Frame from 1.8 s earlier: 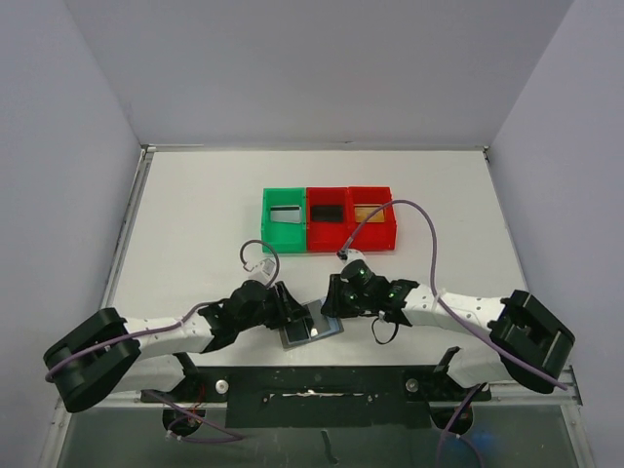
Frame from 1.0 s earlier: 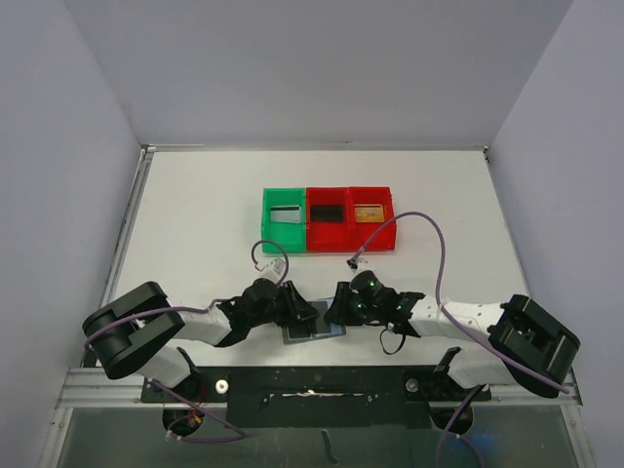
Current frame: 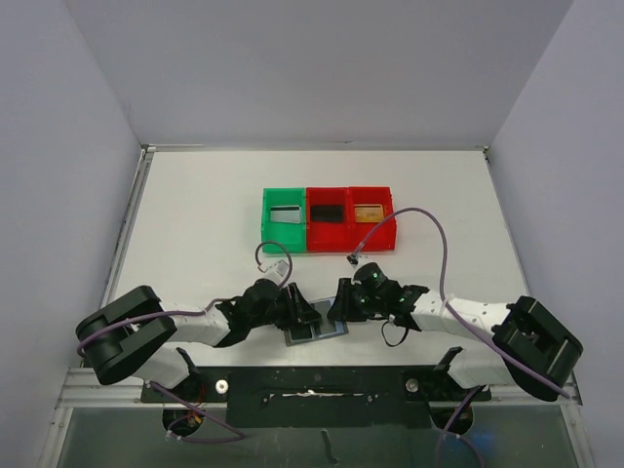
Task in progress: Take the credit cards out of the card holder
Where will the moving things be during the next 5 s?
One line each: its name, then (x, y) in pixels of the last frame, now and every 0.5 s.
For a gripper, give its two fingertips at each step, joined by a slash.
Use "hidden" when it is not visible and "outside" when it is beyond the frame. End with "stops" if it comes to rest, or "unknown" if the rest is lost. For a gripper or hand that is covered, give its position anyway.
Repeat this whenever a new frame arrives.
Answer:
black credit card: (325, 317) (324, 318) (324, 318) (325, 318) (326, 318) (325, 318) (325, 318) (322, 317) (321, 317) (313, 316) (306, 313)
robot's left gripper: (313, 319)/(320, 317) (315, 321)/(317, 320) (315, 321)/(315, 321) (318, 323)/(319, 322) (318, 322)/(318, 322) (316, 323)/(316, 323) (320, 322)/(321, 321) (320, 321)/(320, 321) (320, 320)/(320, 320) (311, 319)/(311, 319) (304, 318)/(304, 318)
robot's right gripper: (329, 316)/(334, 316) (329, 318)/(334, 318) (332, 318)/(337, 318) (334, 317)/(338, 318) (336, 317)/(342, 317) (326, 308)/(331, 308) (328, 316)/(333, 316) (328, 315)/(333, 316) (328, 315)/(333, 316) (330, 314)/(335, 314) (325, 302)/(331, 302)

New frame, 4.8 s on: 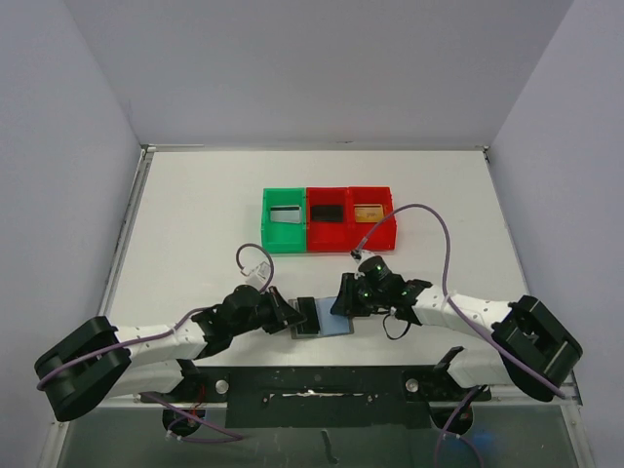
black credit card: (308, 315) (302, 310) (298, 304) (296, 292) (298, 293) (300, 295) (302, 295) (315, 279) (324, 267) hidden hidden
robot's left gripper: (306, 318)/(306, 318) (301, 313)/(301, 313) (297, 310)/(297, 310) (293, 297)/(293, 297) (294, 299)/(294, 299) (296, 301)/(296, 301) (297, 301)/(297, 301) (295, 303)/(298, 303) (273, 292)/(287, 290) (259, 301)/(276, 298) (255, 302)/(273, 298)
robot's right gripper: (332, 311)/(338, 311) (316, 310)/(321, 310) (311, 299)/(330, 298) (324, 279)/(349, 279) (319, 288)/(335, 287) (308, 294)/(314, 292) (304, 297)/(305, 297) (306, 298)/(306, 298) (339, 254)/(339, 254) (337, 224)/(337, 224) (331, 209)/(331, 209)

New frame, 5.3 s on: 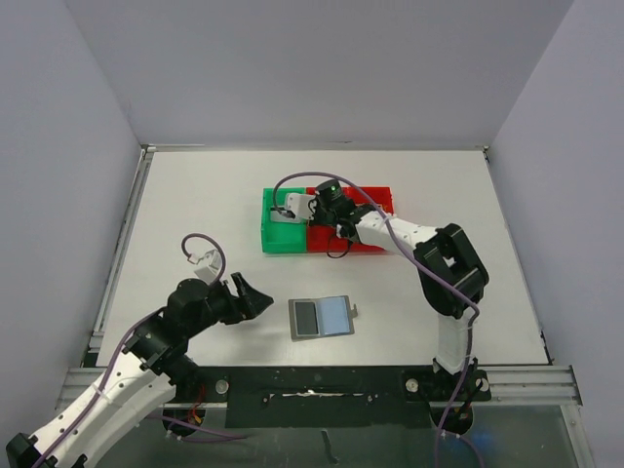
robot's left gripper: (254, 303)/(272, 299) (253, 301)/(271, 298) (253, 302)/(270, 298) (255, 303)/(272, 299) (256, 304)/(273, 300) (257, 302)/(274, 299) (266, 307)/(280, 302) (277, 307)/(288, 302) (289, 316)/(298, 313) (300, 316)/(303, 316) (299, 321)/(300, 320)
robot's right gripper: (330, 207)/(330, 207) (329, 209)/(329, 208) (329, 213)/(330, 207) (330, 216)/(331, 207) (327, 218)/(331, 204) (327, 197)/(343, 180) (336, 234)/(365, 221) (314, 297)/(336, 290) (320, 303)/(332, 303) (316, 311)/(322, 311) (315, 313)/(319, 313)

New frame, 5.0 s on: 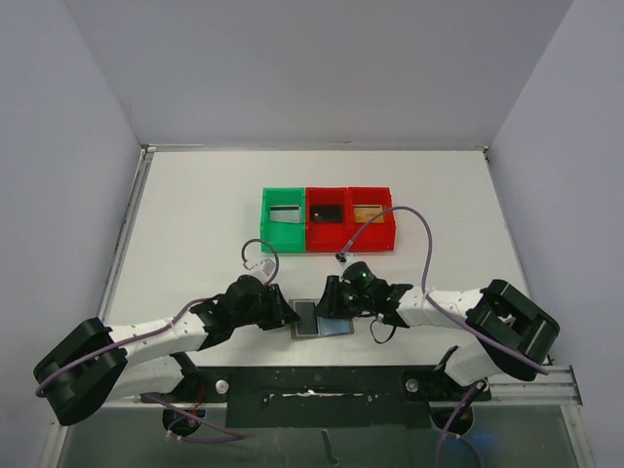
black credit card: (306, 318) (307, 318) (308, 318) (317, 317) (317, 317) (315, 317) (314, 318) (318, 317) (323, 315) stops
robot's left gripper: (298, 319)/(300, 319) (300, 325)/(300, 325) (300, 325)/(300, 325) (300, 325)/(300, 325) (293, 319)/(305, 317) (302, 320)/(305, 320) (305, 320)/(305, 320) (305, 320)/(305, 320) (304, 307)/(313, 307) (314, 318)/(315, 318) (317, 319)/(317, 319)
robot's right gripper: (315, 313)/(319, 313) (316, 313)/(320, 313) (316, 312)/(316, 312) (326, 310)/(326, 310) (325, 312)/(325, 312) (324, 312)/(324, 312) (322, 311)/(322, 311) (331, 307)/(331, 307) stops

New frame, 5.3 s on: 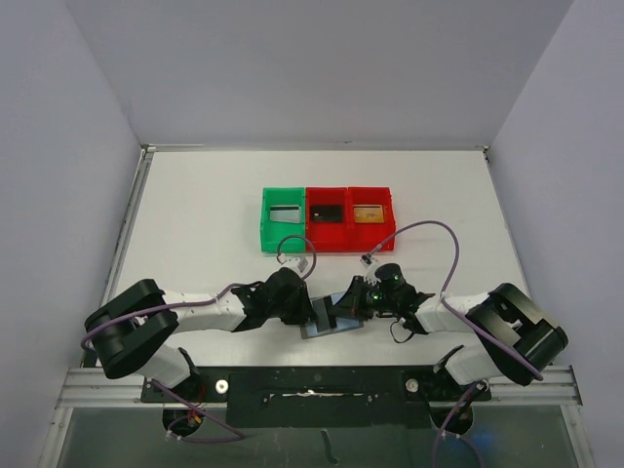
grey card holder: (331, 314) (330, 314) (329, 314) (329, 313) (330, 313) (334, 313) (340, 314) stops
black credit card: (325, 314) (323, 314) (322, 314) (322, 314) (322, 313) (327, 313) (336, 314) stops
robot's left gripper: (317, 318)/(317, 318) (296, 317)/(307, 316) (295, 316)/(306, 314) (301, 312)/(310, 311) (306, 313)/(312, 312) (303, 313)/(312, 312) (312, 315)/(319, 314) (316, 311)/(324, 310) (319, 312)/(326, 312) (317, 312)/(326, 311) (329, 312)/(330, 312)
robot's right gripper: (329, 312)/(329, 312) (329, 314)/(329, 314) (329, 314)/(329, 314) (328, 314)/(328, 314) (328, 313)/(328, 313) (331, 311)/(331, 311) (343, 312)/(343, 312) stops

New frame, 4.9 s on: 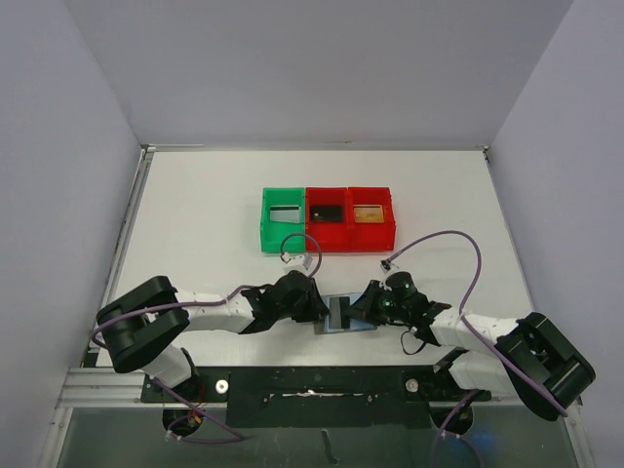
grey card holder: (344, 313) (341, 314) (333, 316) stops
black credit card: (339, 313) (344, 311) (350, 305) (352, 282) hidden hidden hidden hidden hidden hidden hidden
robot's left gripper: (327, 312)/(329, 312) (328, 311)/(328, 311) (309, 314)/(309, 314) (283, 303)/(304, 301) (238, 267)/(261, 262) (195, 248)/(221, 241) (184, 257)/(211, 249) stops
robot's right gripper: (346, 314)/(346, 314) (348, 312)/(348, 312) (356, 304)/(356, 304) (353, 290)/(353, 290) (357, 249)/(357, 249) (334, 211)/(334, 211) (330, 214)/(330, 214) (330, 205)/(330, 205) (329, 210)/(330, 207) (330, 215)/(331, 209) (329, 213)/(331, 203)

